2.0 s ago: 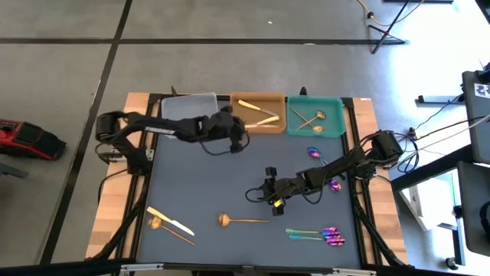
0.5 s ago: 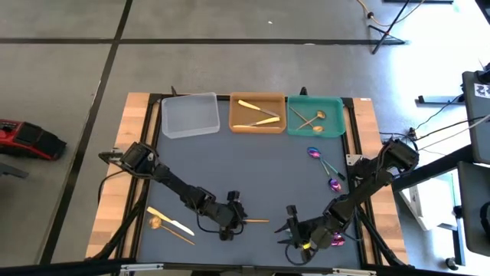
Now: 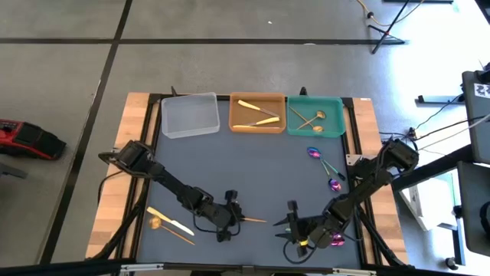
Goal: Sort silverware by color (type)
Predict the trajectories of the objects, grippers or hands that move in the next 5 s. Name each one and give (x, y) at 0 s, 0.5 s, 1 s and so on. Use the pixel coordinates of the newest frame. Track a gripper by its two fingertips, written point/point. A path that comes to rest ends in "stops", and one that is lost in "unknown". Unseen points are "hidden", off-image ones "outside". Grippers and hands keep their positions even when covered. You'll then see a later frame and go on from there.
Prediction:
gold spoon: (241, 219) (243, 206) (245, 193) (249, 183) (264, 164) (280, 147) (295, 131) (308, 118) stops
robot's left gripper: (245, 218)/(245, 220) (248, 206)/(248, 207) (252, 190)/(252, 191) (253, 186)/(253, 189) (242, 184)/(242, 190) (235, 184)/(235, 190) stops
robot's right gripper: (275, 234)/(273, 225) (262, 212)/(262, 203) (256, 198)/(255, 189) (256, 188)/(256, 187) (271, 169)/(271, 168) (301, 127)/(301, 127) (312, 118)/(312, 118) (312, 117)/(316, 114) (301, 127)/(306, 121) (306, 152)/(311, 146) (317, 156)/(322, 152)

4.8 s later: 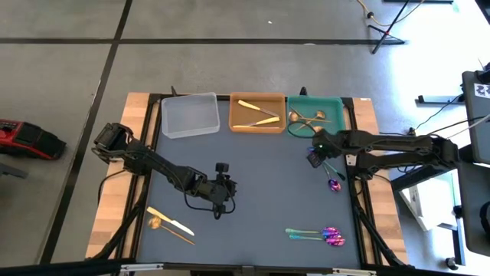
iridescent spoon: (325, 163) (325, 162) (325, 159) (307, 153) (280, 151) (264, 155) (258, 156) (248, 153) (236, 149) (212, 125) hidden
robot's left gripper: (237, 184)/(236, 190) (237, 184)/(237, 190) (240, 184)/(239, 191) (241, 179)/(241, 188) (242, 161)/(243, 170) (246, 152)/(247, 162) (249, 153)/(250, 163) (250, 155)/(250, 159) (246, 149)/(246, 150) (213, 110)/(214, 111) (194, 98)/(195, 98)
robot's right gripper: (314, 153)/(320, 149) (318, 159)/(323, 154) (319, 155)/(319, 155) (301, 151)/(302, 151) (270, 152)/(270, 152) (255, 155)/(255, 155) (251, 155)/(251, 155) (245, 156)/(245, 156) (250, 158)/(250, 152) (261, 144)/(263, 137) (261, 144)/(263, 137)

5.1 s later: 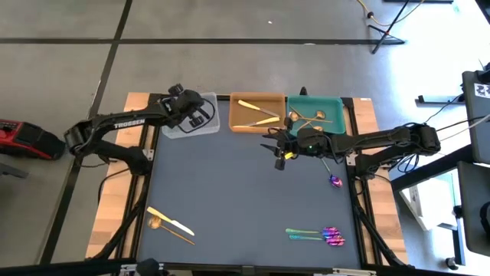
iridescent spoon: (313, 232) (313, 232) (313, 232) (313, 232) (313, 232) (313, 232) (313, 232) (313, 230) (312, 228) (288, 201) (258, 168)
robot's left gripper: (193, 100)/(194, 101) (194, 103)/(194, 104) (197, 104)/(200, 109) (216, 149)/(216, 155) (215, 182)/(214, 188) (229, 204)/(228, 211) (233, 211)/(232, 217) (234, 209)/(234, 215) (234, 210)/(233, 216) (234, 194)/(234, 201) (223, 166)/(225, 172)
robot's right gripper: (261, 143)/(263, 137) (262, 144)/(263, 137) (262, 144)/(263, 137) (261, 146)/(263, 139) (265, 175)/(265, 167) (284, 210)/(282, 203) (301, 237)/(300, 230) (306, 232)/(305, 225) (304, 225)/(304, 225) (280, 200)/(280, 200) (249, 170)/(249, 170)

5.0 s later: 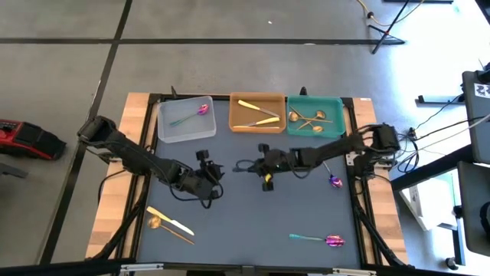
iridescent spoon: (258, 168) (250, 169) (247, 169) (250, 168) (244, 170) (227, 157) (208, 140) (188, 123) (184, 120) stops
robot's left gripper: (223, 166)/(225, 172) (228, 166)/(229, 171) (245, 166)/(245, 171) (253, 168)/(253, 173) (251, 173)/(251, 174) (232, 158)/(232, 159) (201, 121)/(202, 122) (190, 114)/(191, 115) (196, 120)/(199, 124) (213, 127)/(215, 132) (214, 127)/(215, 132)
robot's right gripper: (249, 170)/(249, 170) (245, 172)/(245, 167) (274, 172)/(275, 164) (278, 170)/(280, 162) (277, 169)/(279, 161) (276, 169)/(277, 161) (274, 168)/(275, 160) (272, 169)/(273, 161) (289, 169)/(291, 160) (316, 168)/(322, 162) (323, 170)/(329, 166)

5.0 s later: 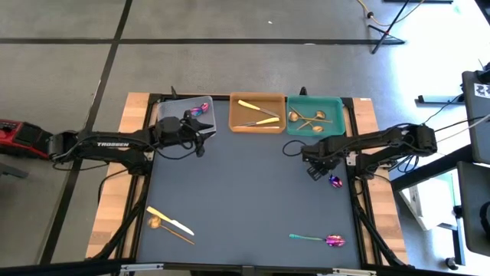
iridescent spoon: (328, 168) (302, 161) (276, 154) (253, 155) (246, 158) (245, 159) (233, 148) (207, 120) (192, 116) (190, 127) (190, 130)
robot's left gripper: (214, 127)/(215, 132) (216, 133)/(217, 139) (224, 143)/(225, 149) (235, 150)/(235, 156) (247, 156)/(247, 162) (250, 160)/(250, 161) (236, 150)/(236, 150) (197, 109)/(197, 109) (187, 113)/(187, 114) (194, 118)/(197, 122) (228, 157)/(229, 163)
robot's right gripper: (323, 170)/(329, 166) (318, 166)/(318, 165) (269, 153)/(269, 152) (247, 156)/(247, 156) (243, 156)/(243, 156) (243, 158)/(243, 158) (257, 160)/(257, 156) (266, 161)/(266, 156) (266, 161)/(266, 156) (270, 173)/(269, 168) (290, 207)/(289, 202)

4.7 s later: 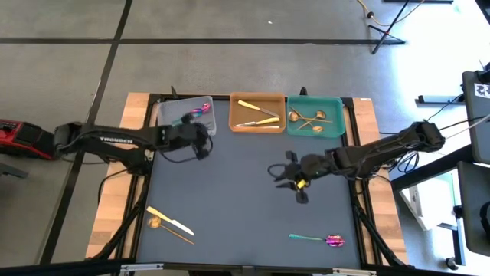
iridescent spoon: (318, 239) (318, 239) (318, 239) (310, 234) (297, 226) (267, 189) (253, 170) (243, 156) (240, 155) (233, 152) (216, 140)
robot's left gripper: (209, 130)/(211, 135) (232, 175)/(231, 181) (233, 193)/(233, 200) (233, 195)/(232, 201) (234, 190)/(234, 196) (238, 171)/(239, 180) (240, 163)/(240, 173) (240, 153)/(239, 163) (240, 155)/(239, 165) (239, 154)/(239, 155) (229, 141)/(229, 142)
robot's right gripper: (276, 187)/(275, 182) (299, 225)/(297, 220) (313, 250)/(312, 239) (317, 243)/(317, 236) (300, 229)/(300, 229) (268, 187)/(268, 187) (245, 167)/(245, 167) (239, 157)/(239, 157) (236, 155)/(236, 155) (237, 156)/(237, 155) (250, 156)/(251, 149)

